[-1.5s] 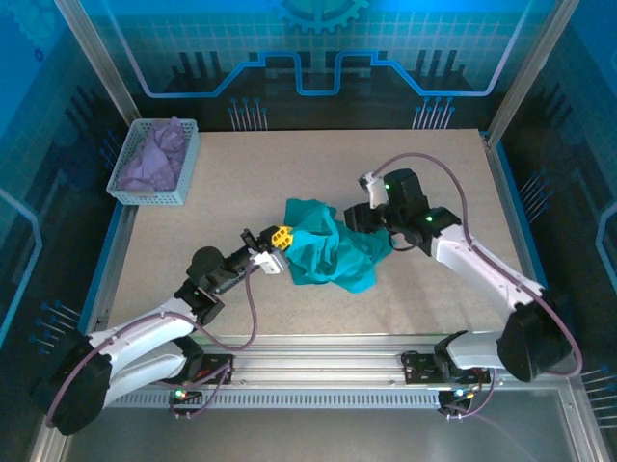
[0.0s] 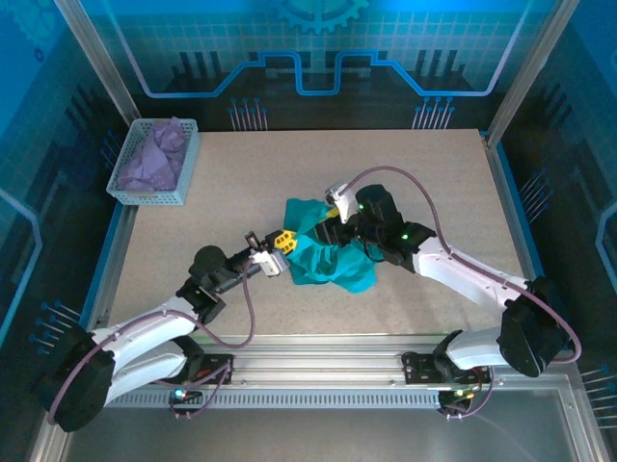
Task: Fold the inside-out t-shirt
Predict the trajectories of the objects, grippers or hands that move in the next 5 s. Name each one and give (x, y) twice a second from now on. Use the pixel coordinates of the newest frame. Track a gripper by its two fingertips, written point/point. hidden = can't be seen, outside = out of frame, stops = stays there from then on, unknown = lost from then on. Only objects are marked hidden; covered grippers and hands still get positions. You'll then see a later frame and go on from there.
robot's left gripper: (296, 234)/(296, 234) (296, 234)/(296, 234) (296, 234)/(296, 234) (296, 235)/(296, 235) (296, 235)/(296, 235) (296, 235)/(296, 235) (291, 230)/(292, 231) (282, 220)/(282, 220) (275, 216)/(275, 216) (279, 221)/(280, 221) (279, 220)/(280, 221)
robot's right gripper: (316, 224)/(327, 216) (332, 205)/(335, 204) (339, 212)/(346, 207) (347, 215)/(354, 211) (348, 218)/(358, 212) (330, 235)/(347, 225) (341, 215)/(349, 211) (351, 201)/(368, 196) (358, 222)/(375, 219) (320, 249)/(329, 232) (309, 246)/(317, 227)

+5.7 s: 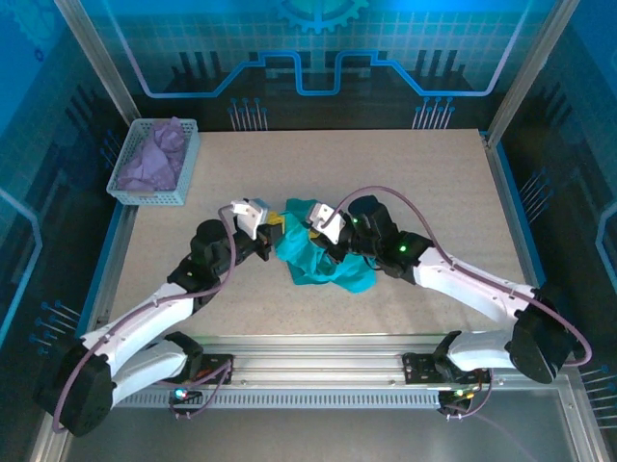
teal t-shirt: (332, 245) (332, 245) (332, 245) (332, 245) (332, 245) (332, 245) (330, 245) (328, 244) (298, 235) (287, 232) (295, 216)
robot's left gripper: (282, 216)/(284, 218) (267, 215)/(283, 226) (281, 222)/(298, 233) (285, 225)/(302, 236) (293, 229)/(305, 237) (296, 227)/(296, 227) (273, 220)/(274, 220) (266, 214)/(267, 214) (237, 150)/(237, 150) (243, 169)/(244, 169) (235, 166)/(235, 166)
robot's right gripper: (311, 232)/(311, 232) (312, 233)/(312, 233) (310, 235)/(310, 235) (311, 235)/(311, 235) (310, 234)/(310, 234) (310, 237)/(314, 229) (354, 223)/(371, 219) (340, 233)/(340, 233) (365, 165)/(375, 163) (309, 237)/(326, 231) (331, 203)/(331, 203)

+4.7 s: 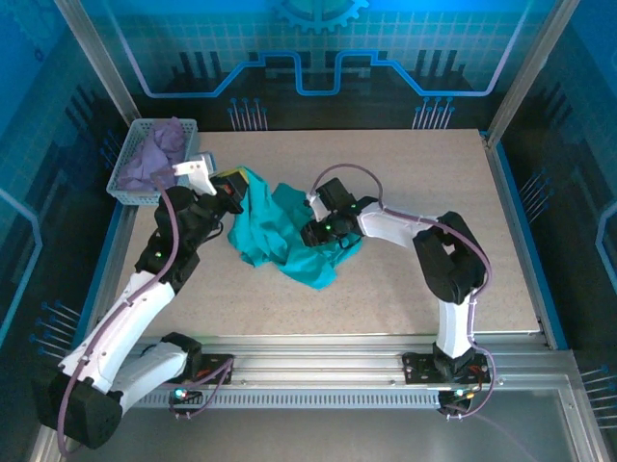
teal t-shirt: (288, 232) (299, 206) (280, 198) (299, 228) (299, 228) (292, 221) (282, 208) (296, 218) (300, 220) (299, 220) (293, 216)
robot's left gripper: (242, 170)/(243, 170) (225, 144)/(225, 144) (194, 148)/(194, 147) (221, 219)/(221, 219) (224, 219)/(224, 219) (224, 219)/(224, 219) (195, 183)/(195, 183) (213, 220)/(213, 220) (215, 219)/(215, 219) (215, 218)/(215, 218) (211, 213)/(211, 213)
robot's right gripper: (305, 239)/(314, 236) (373, 151)/(373, 151) (398, 196)/(402, 196) (361, 249)/(376, 248) (349, 231)/(355, 230) (353, 235)/(364, 233) (376, 172)/(376, 172) (362, 255)/(378, 253) (364, 241)/(379, 240) (377, 247)/(379, 247) (377, 202)/(377, 202)

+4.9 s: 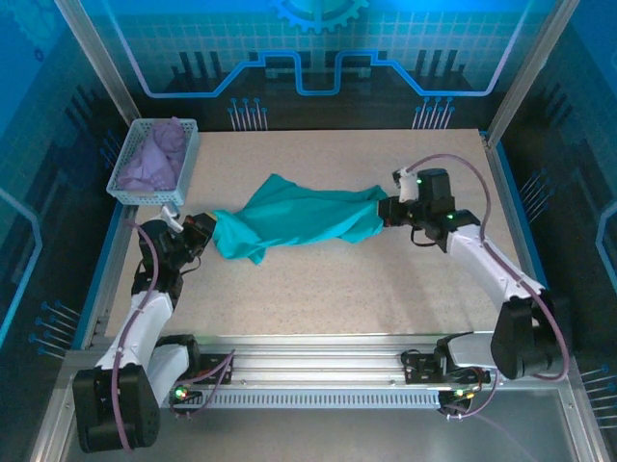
teal t-shirt: (296, 217) (283, 213) (287, 218) (288, 218) (286, 212) (287, 194) (301, 179) (301, 129) (303, 157) (313, 224) (318, 233)
robot's left gripper: (214, 216)/(214, 216) (190, 178)/(190, 178) (195, 186)/(195, 186) (195, 186)/(195, 186) (196, 187)/(196, 187) (140, 115)/(141, 115) (168, 101)/(168, 101) (140, 15)/(140, 15) (191, 187)/(191, 186) (189, 207)/(189, 207) (117, 149)/(117, 149)
robot's right gripper: (379, 207)/(379, 207) (377, 197)/(377, 197) (360, 223)/(363, 223) (365, 230)/(373, 231) (369, 231)/(369, 231) (443, 141)/(443, 141) (438, 128)/(438, 128) (455, 58)/(455, 58) (425, 186)/(425, 186) (441, 216)/(442, 216) (513, 189)/(513, 188)

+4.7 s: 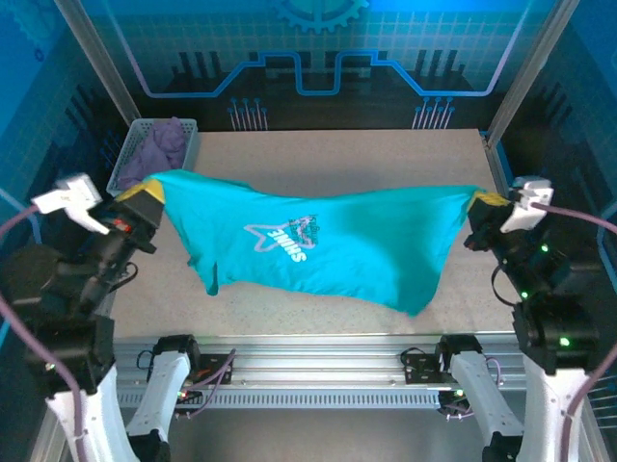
teal t-shirt: (316, 241) (319, 227) (321, 214) (319, 221) (316, 237) (315, 234) (313, 231) stops
robot's left gripper: (156, 179)/(157, 179) (107, 132)/(108, 132) (145, 97)/(145, 97) (214, 120)/(227, 113) (284, 182)/(298, 177) (276, 218)/(289, 211) (259, 191)/(272, 182) (367, 266)/(375, 282) (361, 278)/(364, 285) (340, 258)/(340, 259) (339, 264)/(340, 264)
robot's right gripper: (477, 193)/(477, 193) (521, 187)/(521, 187) (490, 152)/(490, 152) (414, 131)/(427, 131) (401, 225)/(418, 227) (373, 231)/(387, 233) (370, 212)/(385, 213) (411, 234)/(426, 239) (410, 242)/(424, 248) (380, 265)/(396, 266) (373, 287)/(393, 286)

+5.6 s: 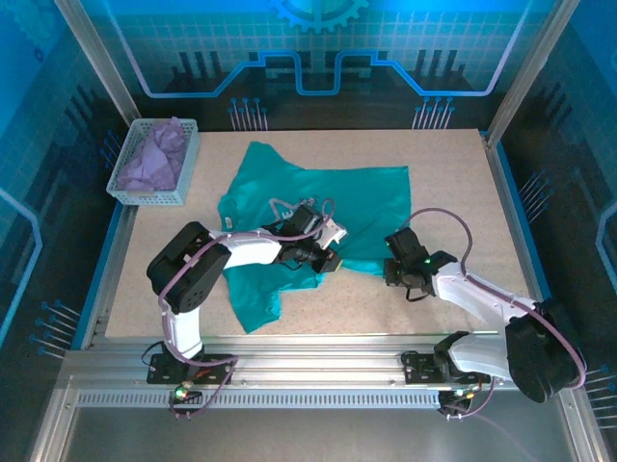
teal t-shirt: (310, 228) (307, 226) (307, 225) (306, 225) (306, 225) (306, 225) (306, 222) (299, 211) (275, 192) (301, 216) (297, 175)
robot's left gripper: (339, 264)/(339, 264) (341, 264)/(341, 264) (343, 263)/(344, 263) (338, 259)/(346, 264) (255, 290)/(271, 287) (230, 323)/(247, 319) (240, 325)/(241, 324) (229, 228)/(229, 228) (76, 132)/(77, 132) (169, 93)/(169, 93) (164, 104)/(164, 104)
robot's right gripper: (392, 271)/(398, 272) (384, 251)/(384, 251) (389, 246)/(389, 246) (394, 240)/(394, 240) (391, 230)/(391, 230) (390, 227)/(390, 227) (391, 227)/(391, 227) (403, 203)/(403, 203) (484, 162)/(484, 162) (449, 136)/(449, 136) (452, 129)/(452, 129)

